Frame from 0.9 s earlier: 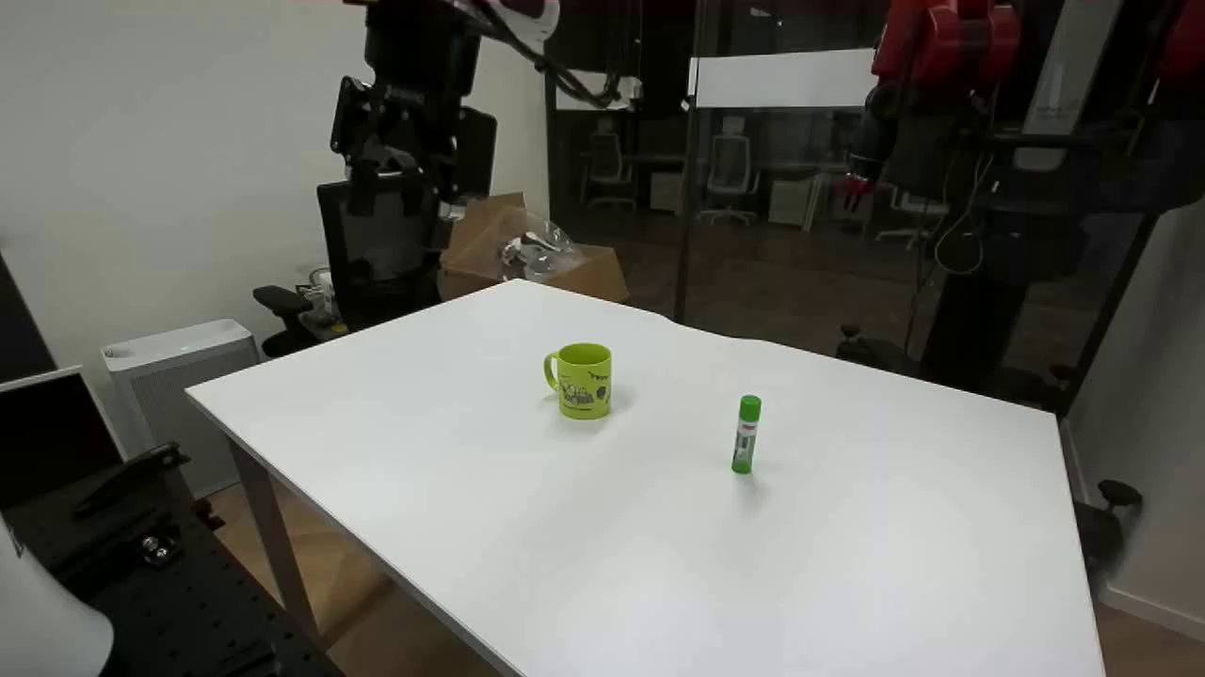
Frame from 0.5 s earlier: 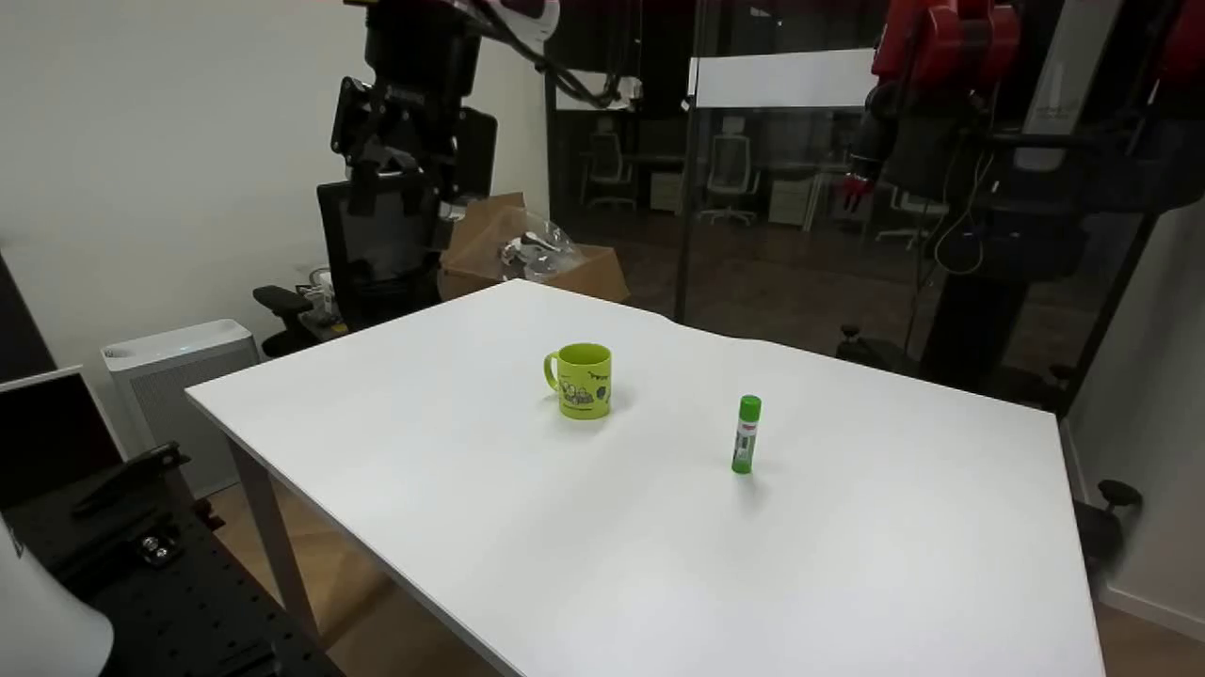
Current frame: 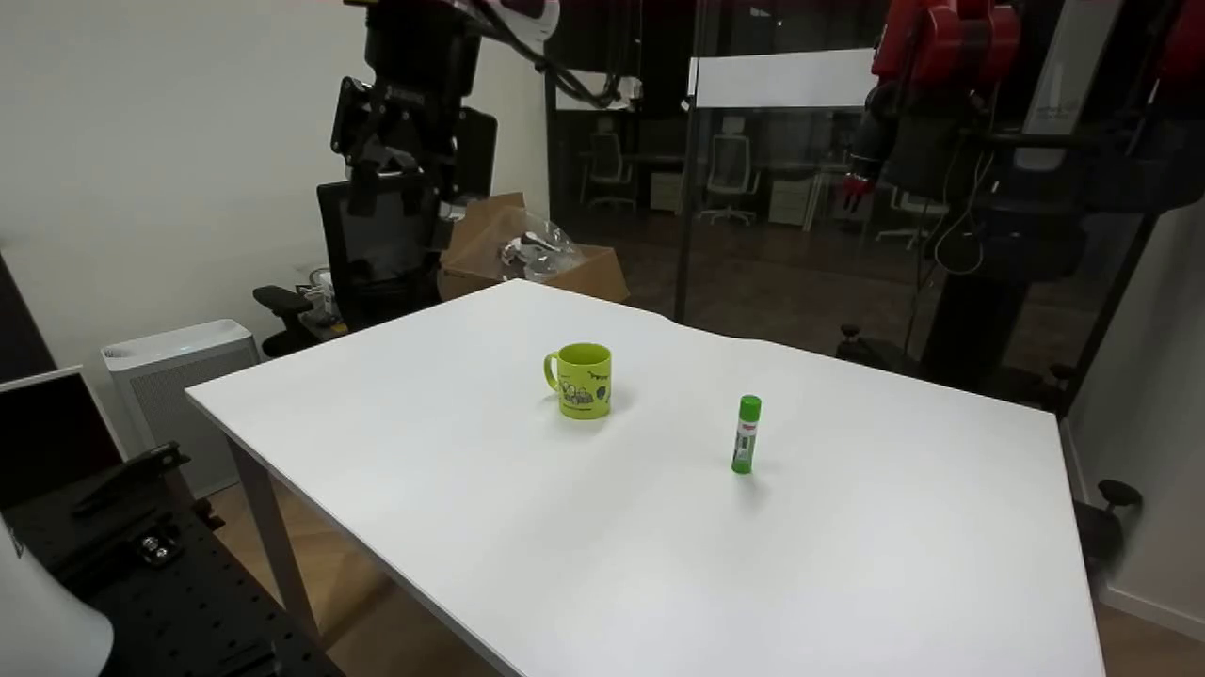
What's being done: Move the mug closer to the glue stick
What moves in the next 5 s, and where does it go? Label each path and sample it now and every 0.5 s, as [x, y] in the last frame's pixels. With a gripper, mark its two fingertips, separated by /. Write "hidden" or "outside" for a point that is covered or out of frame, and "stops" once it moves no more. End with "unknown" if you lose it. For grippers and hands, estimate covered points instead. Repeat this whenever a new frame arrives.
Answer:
gripper: [437, 248]/[368, 219] [462, 254]/[385, 227] [603, 268]/[520, 261] [609, 266]/[526, 260] [649, 237]/[577, 245] [616, 257]/[548, 256] [604, 290]/[538, 287] [605, 319]/[542, 315] [620, 318]/[558, 319] [656, 329]/[596, 338] [647, 332]/[589, 341]

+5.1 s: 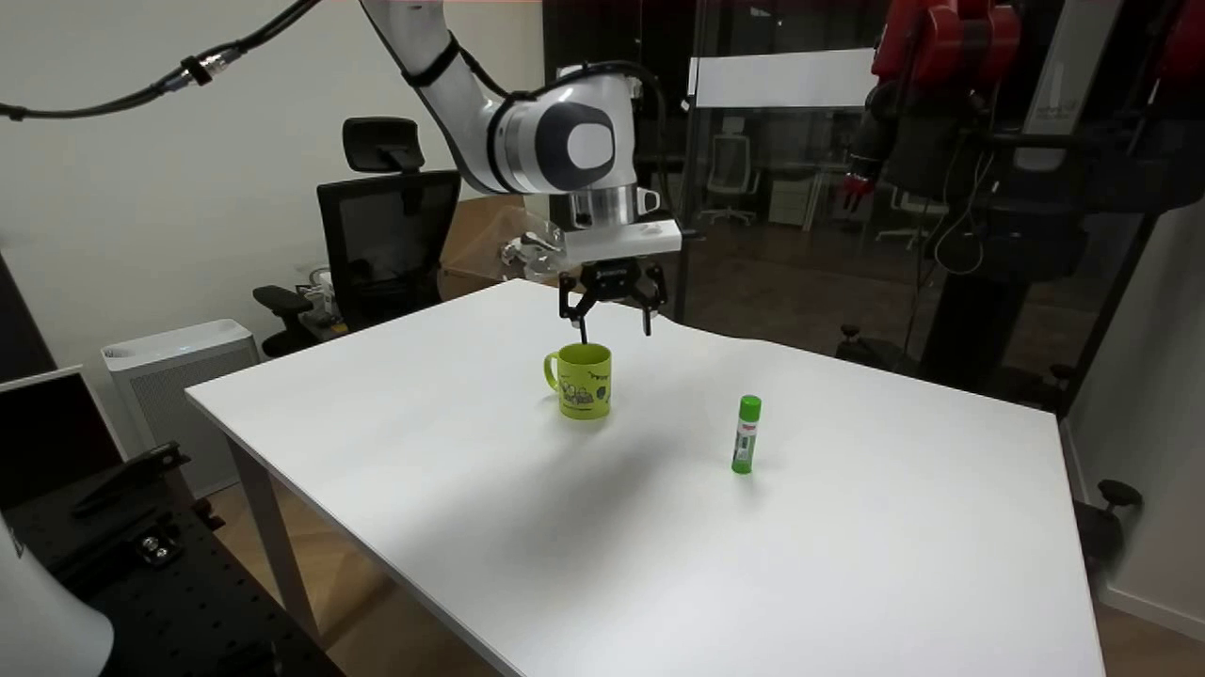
green mug: [582, 380] [582, 380] [582, 380] [582, 380] [586, 376] [592, 376] [601, 379] [639, 403] [670, 424] stops
gripper: [646, 332]/[588, 341] [649, 339]/[594, 347] [648, 349]/[596, 356] [636, 362]/[596, 367] [621, 364]/[607, 366] [615, 362]/[610, 363] [627, 366]/[622, 367] [679, 393]/[673, 393] [706, 417]/[699, 417] [718, 416]/[684, 416] [733, 408]/[669, 408]

